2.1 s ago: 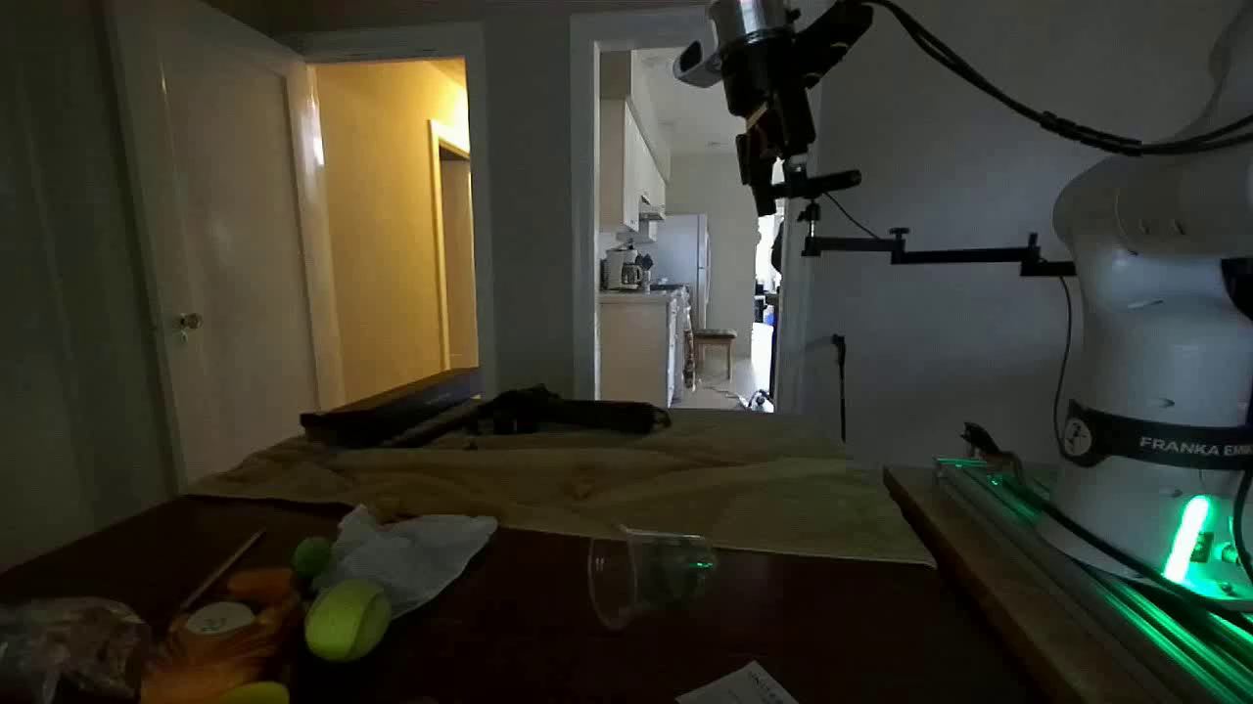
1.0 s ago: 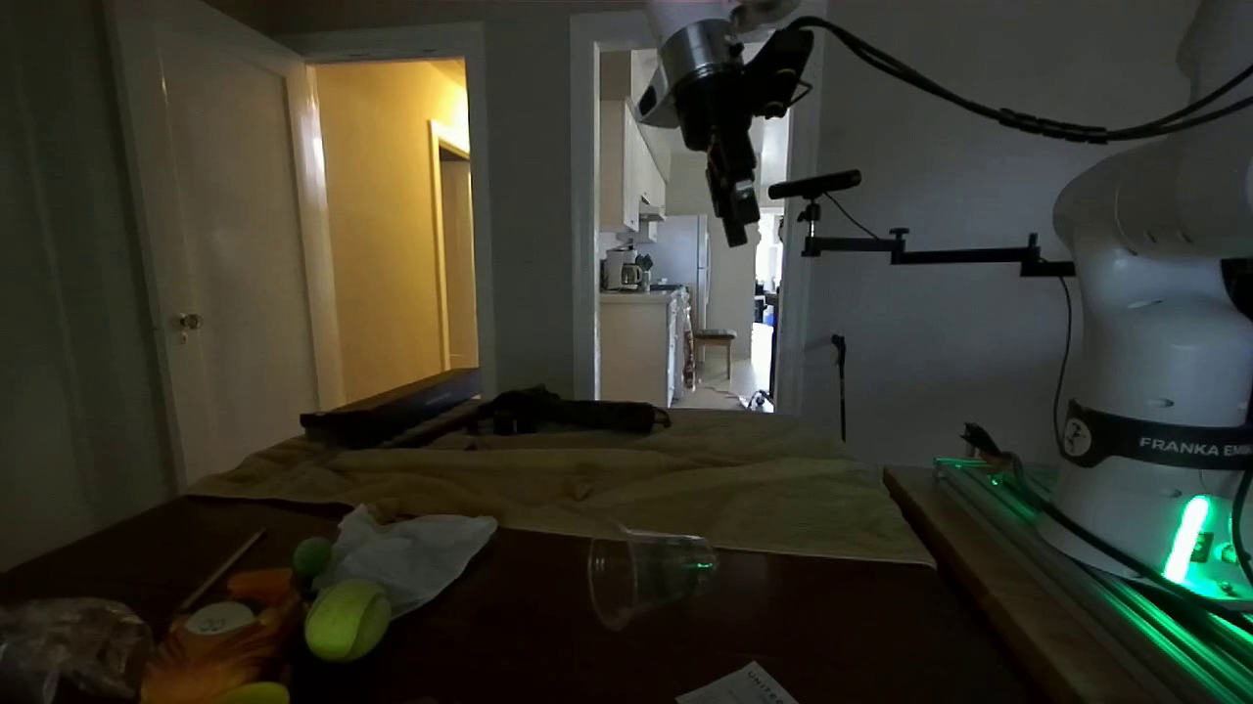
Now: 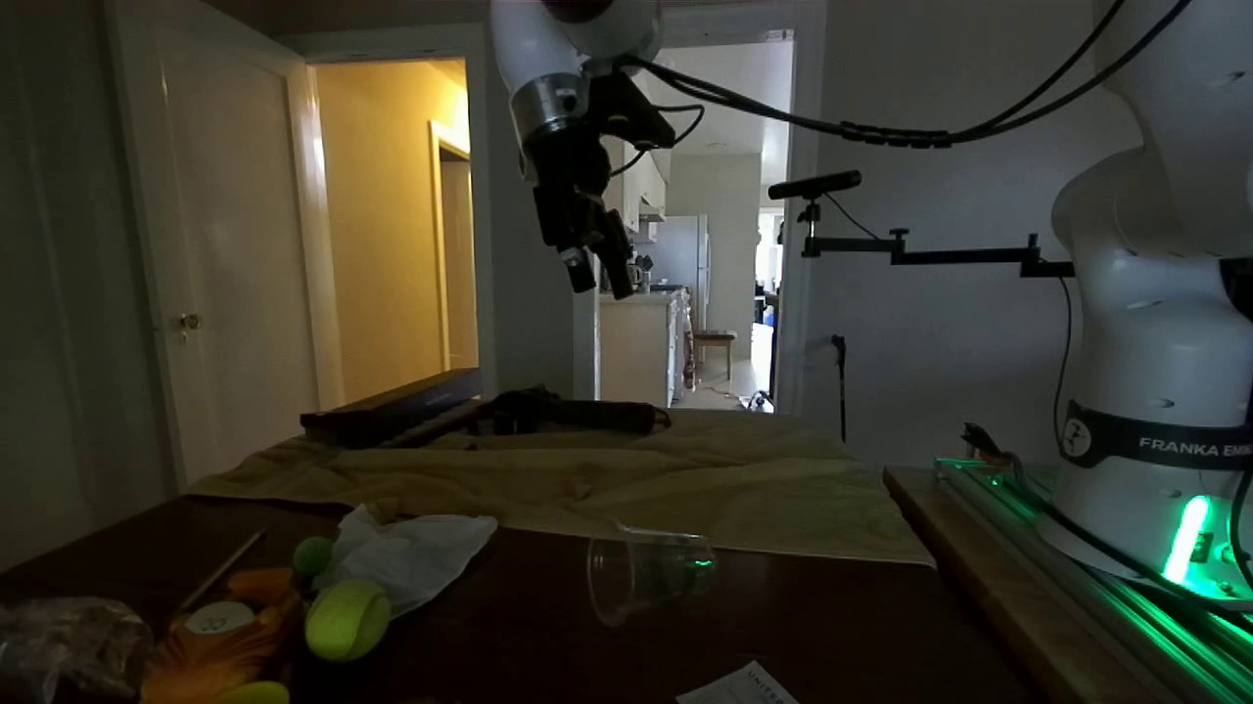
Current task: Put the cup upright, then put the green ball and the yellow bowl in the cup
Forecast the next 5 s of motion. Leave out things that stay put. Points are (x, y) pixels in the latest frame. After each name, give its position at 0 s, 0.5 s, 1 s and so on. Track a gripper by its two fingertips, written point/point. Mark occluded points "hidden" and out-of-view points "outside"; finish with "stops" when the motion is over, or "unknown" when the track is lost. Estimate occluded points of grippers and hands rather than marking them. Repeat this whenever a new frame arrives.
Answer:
gripper: (624, 297)/(588, 292) (629, 315)/(589, 318) (645, 309)/(601, 319) (684, 328)/(643, 355) (668, 388)/(626, 426) (624, 426)/(573, 474) (607, 449)/(554, 508) (640, 440)/(599, 506) (643, 445)/(602, 512) (661, 482)/(625, 553) (659, 500)/(633, 552)

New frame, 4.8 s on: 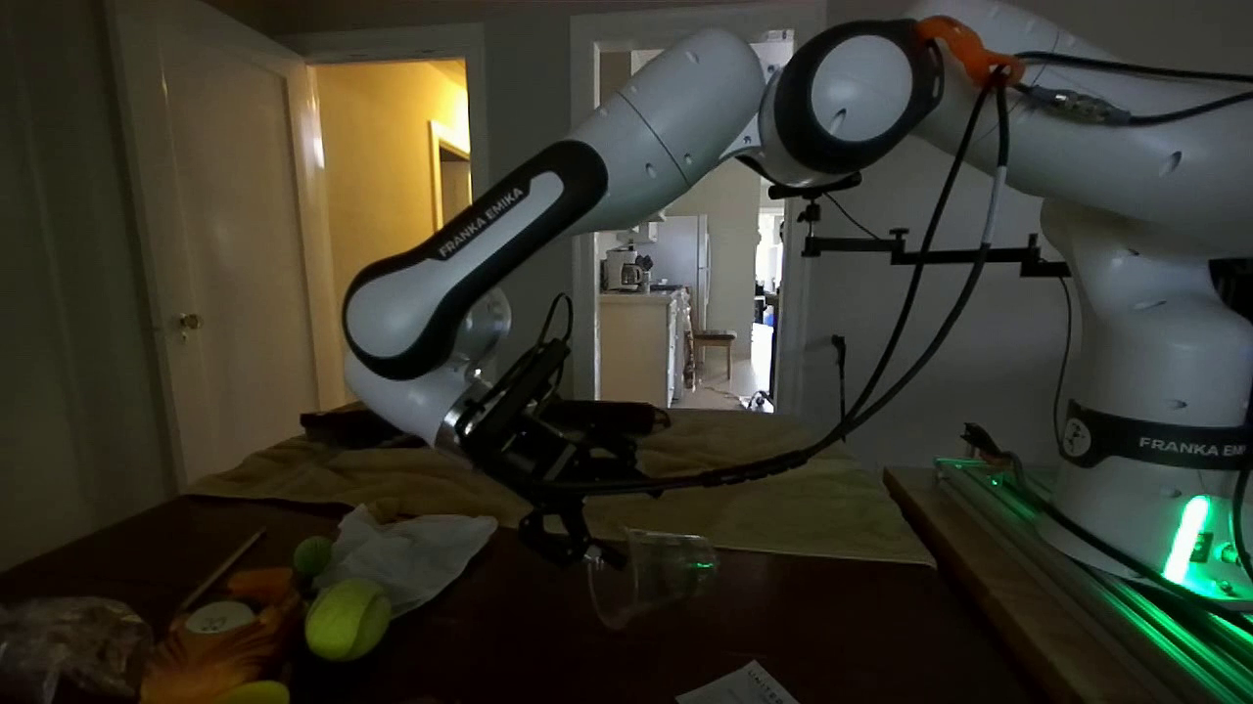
clear plastic cup: (650, 577) (652, 570) (658, 561) (605, 460) (517, 436) (431, 423) (390, 410) (368, 401) (344, 405) (321, 419) (301, 435)
gripper: (660, 494)/(627, 561) (657, 511)/(642, 541) (648, 523)/(647, 526) (605, 429)/(603, 431) (536, 378)/(533, 380) (450, 395)/(447, 396) (412, 386)/(409, 387) (399, 376)/(396, 376) (364, 381)/(361, 380) (338, 386)/(335, 385) (336, 423)/(333, 422)

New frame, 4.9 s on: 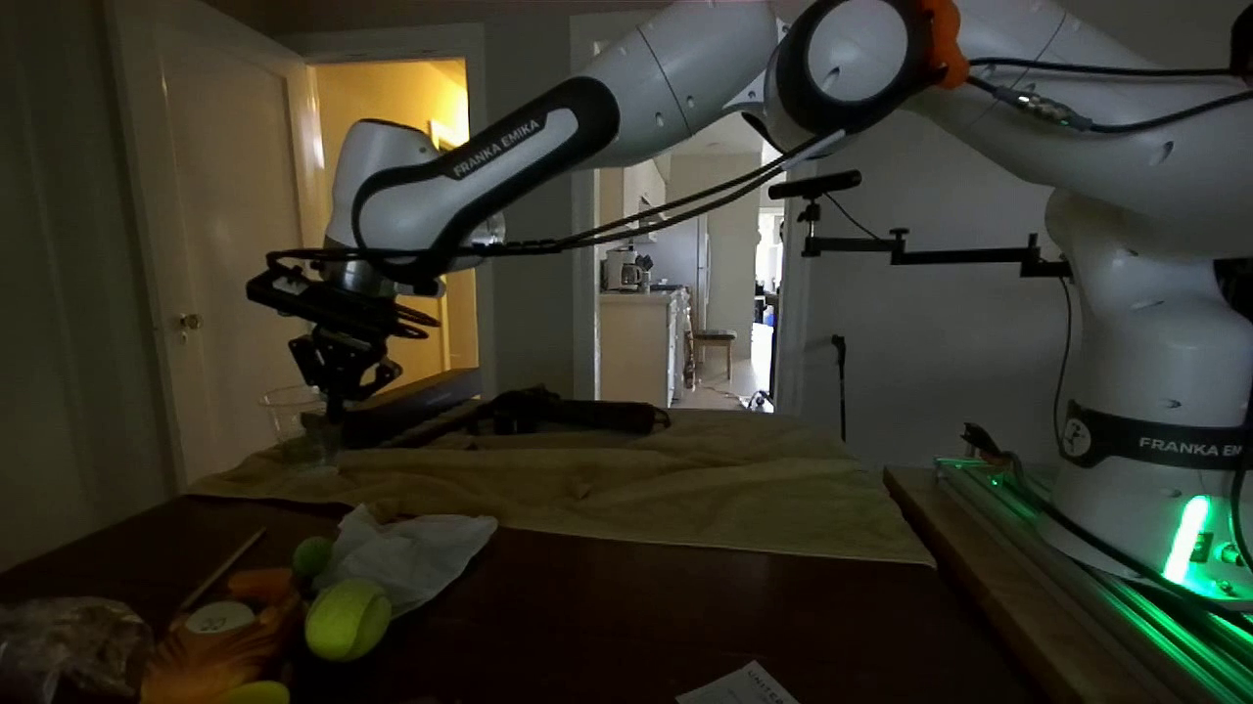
clear plastic cup: (301, 432) (299, 450) (296, 467) (290, 477) (282, 471) (278, 477) (272, 486) (263, 497) (260, 504) stops
gripper: (336, 419)/(332, 418) (341, 444)/(338, 444) (339, 454)/(336, 454) (326, 455)/(323, 455) (316, 451)/(313, 450) (319, 455)/(316, 455) (308, 464)/(304, 463) (299, 477)/(296, 476) (298, 483)/(295, 482) (301, 484)/(297, 484) (309, 486)/(306, 486)

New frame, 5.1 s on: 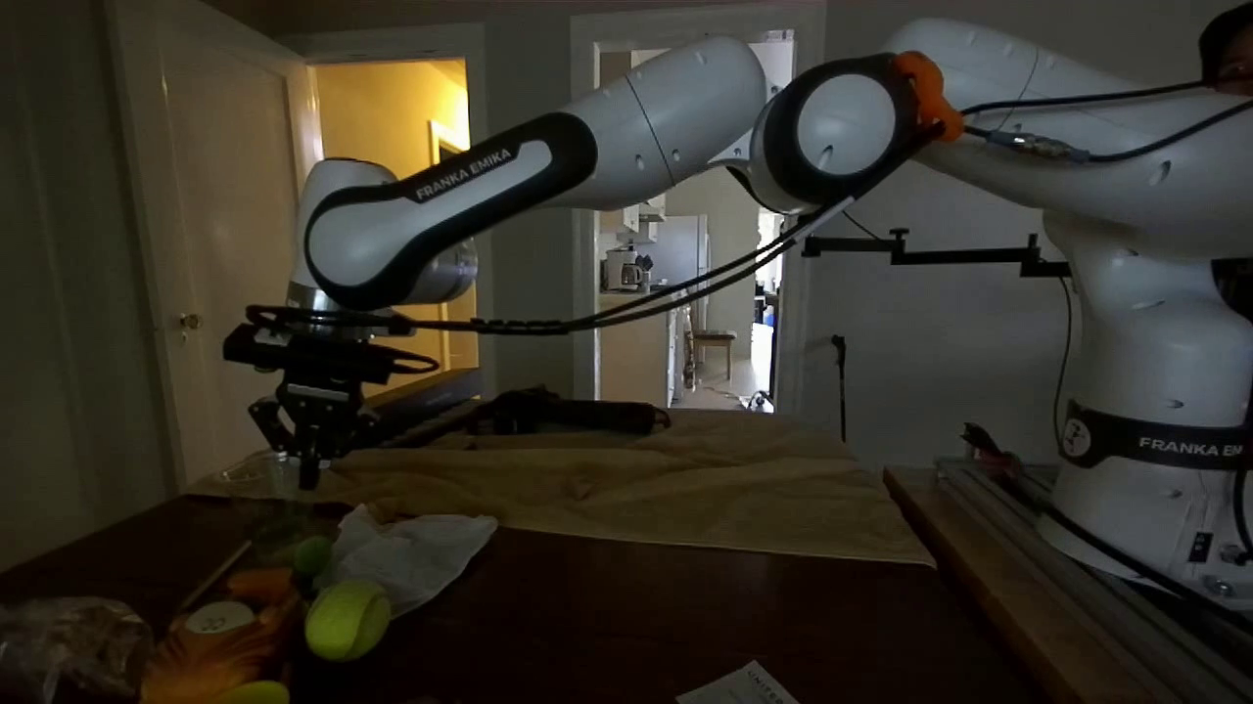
gripper: (310, 485)/(307, 485) (310, 484)/(306, 484) (304, 478)/(300, 477) (297, 479)/(293, 479) (306, 483)/(277, 480) (325, 473)/(251, 466) (325, 443)/(238, 433) (316, 390)/(211, 392) (331, 381)/(227, 397) (354, 422)/(267, 452) (382, 487)/(307, 532)

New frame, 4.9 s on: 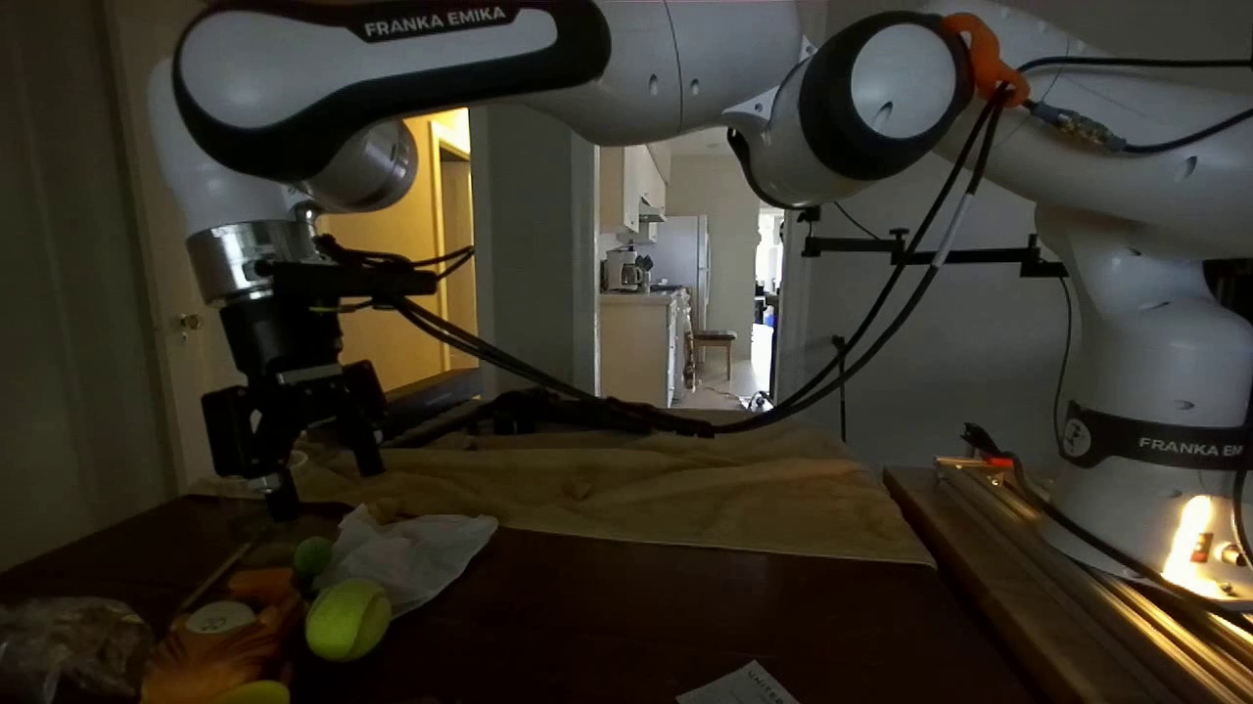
yellow tennis ball: (348, 620) (348, 620) (348, 620) (348, 620) (348, 620) (351, 615) (344, 596) (326, 545) (306, 458) (307, 424) (293, 412)
gripper: (374, 473)/(295, 514) (404, 507)/(334, 556) (426, 534)/(362, 588) (419, 551)/(353, 608) (409, 559)/(341, 616) (405, 576)/(339, 634) (394, 592)/(348, 632) (363, 529)/(313, 563) (348, 449)/(295, 475) (343, 418)/(292, 438) (327, 410)/(275, 426)

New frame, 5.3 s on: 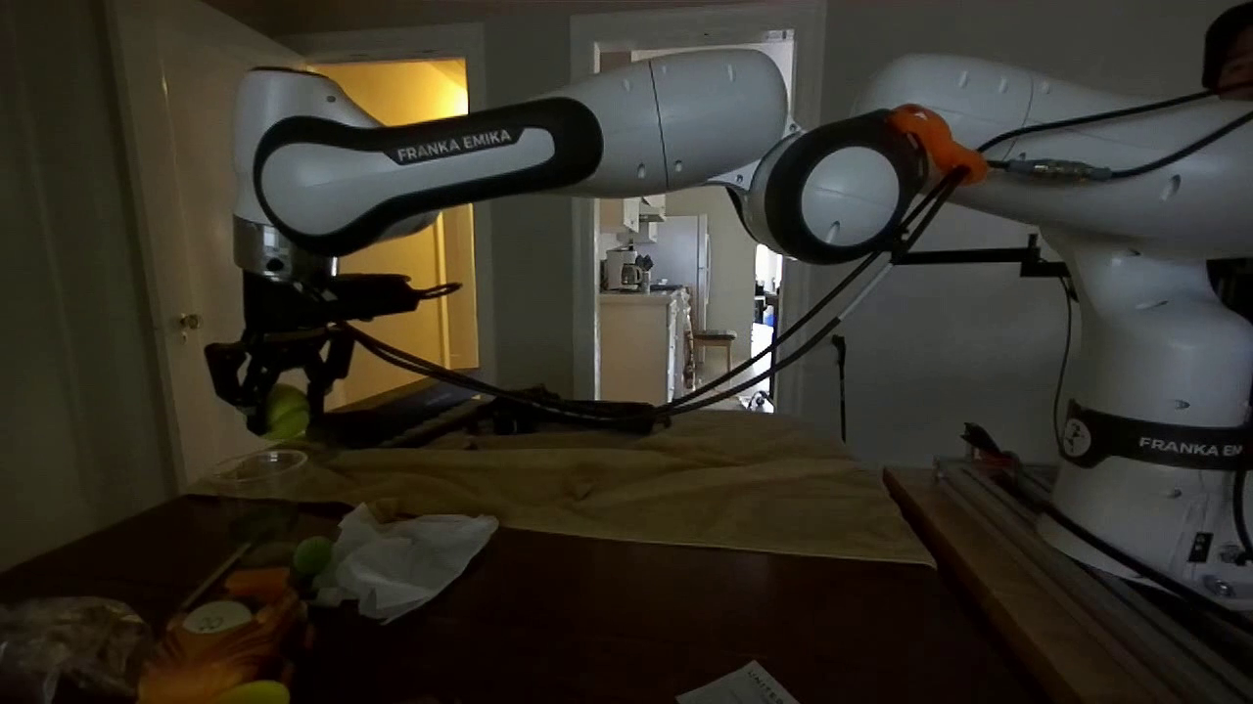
yellow tennis ball: (280, 415) (275, 420) (278, 425) (269, 434) (251, 443) (259, 504) (264, 530) stops
wooden pencil: (215, 575) (215, 575) (215, 575) (215, 575) (215, 575) (194, 575) (181, 575) stops
gripper: (313, 413)/(260, 429) (305, 419)/(253, 434) (308, 422)/(256, 437) (302, 435)/(251, 452) (280, 442)/(231, 460) (281, 440)/(214, 463) (285, 435)/(211, 461) (304, 406)/(229, 430) (303, 398)/(221, 422) (303, 448)/(225, 476) (350, 510)/(297, 543)

